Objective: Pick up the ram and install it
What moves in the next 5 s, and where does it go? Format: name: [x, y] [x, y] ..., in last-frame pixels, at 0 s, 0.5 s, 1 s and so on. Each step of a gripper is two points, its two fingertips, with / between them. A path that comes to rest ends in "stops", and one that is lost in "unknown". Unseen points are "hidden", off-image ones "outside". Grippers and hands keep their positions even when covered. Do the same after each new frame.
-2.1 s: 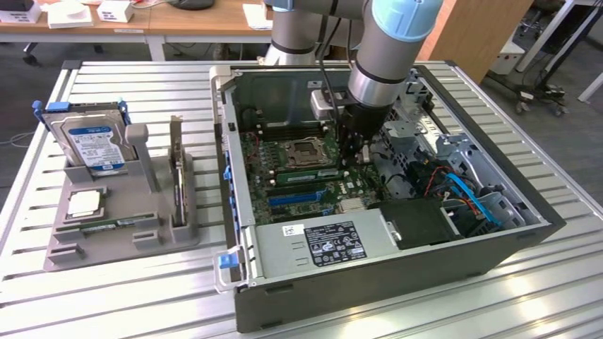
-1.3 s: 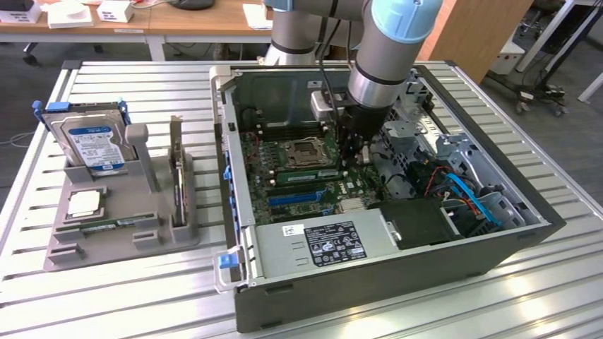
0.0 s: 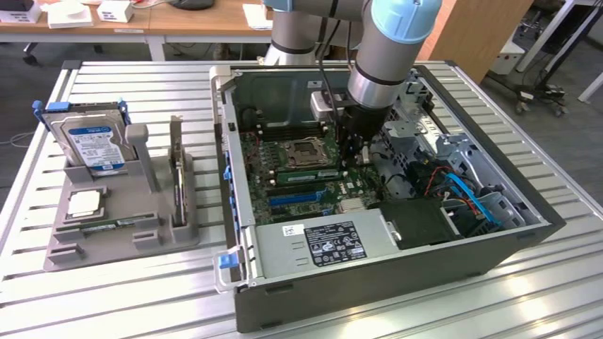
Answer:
gripper: [341, 169]/[341, 169] [341, 169]/[341, 169] [342, 166]/[342, 166] [342, 165]/[342, 165] [342, 165]/[342, 165] [338, 165]/[338, 165] [330, 166]/[330, 166] [323, 167]/[323, 167] [317, 167]/[317, 167] [312, 168]/[312, 168] [307, 168]/[307, 168]

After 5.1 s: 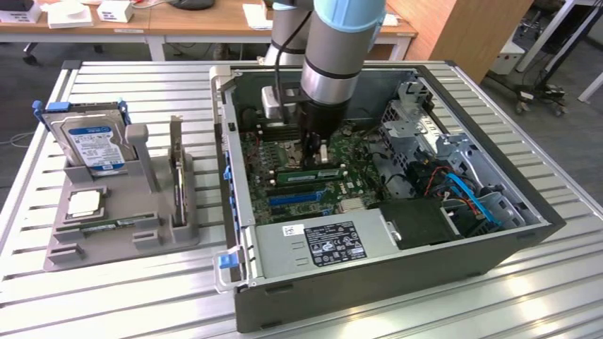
gripper: [305, 169]/[305, 169] [300, 169]/[300, 169] [298, 169]/[298, 169] [296, 170]/[296, 170] stops

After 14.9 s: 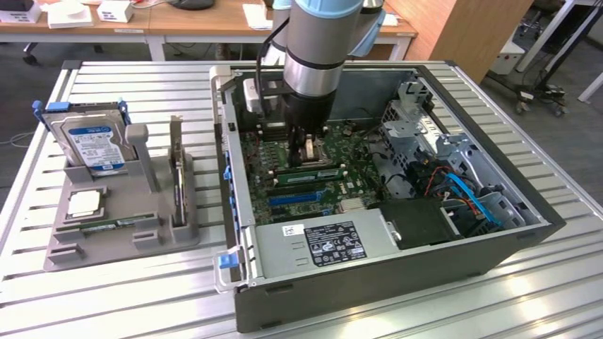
gripper: [294, 165]/[294, 165] [294, 164]/[294, 164] [294, 164]/[294, 164] [297, 163]/[297, 163] [301, 163]/[301, 163] [305, 163]/[305, 163] [309, 162]/[309, 162] [313, 162]/[313, 162] stops

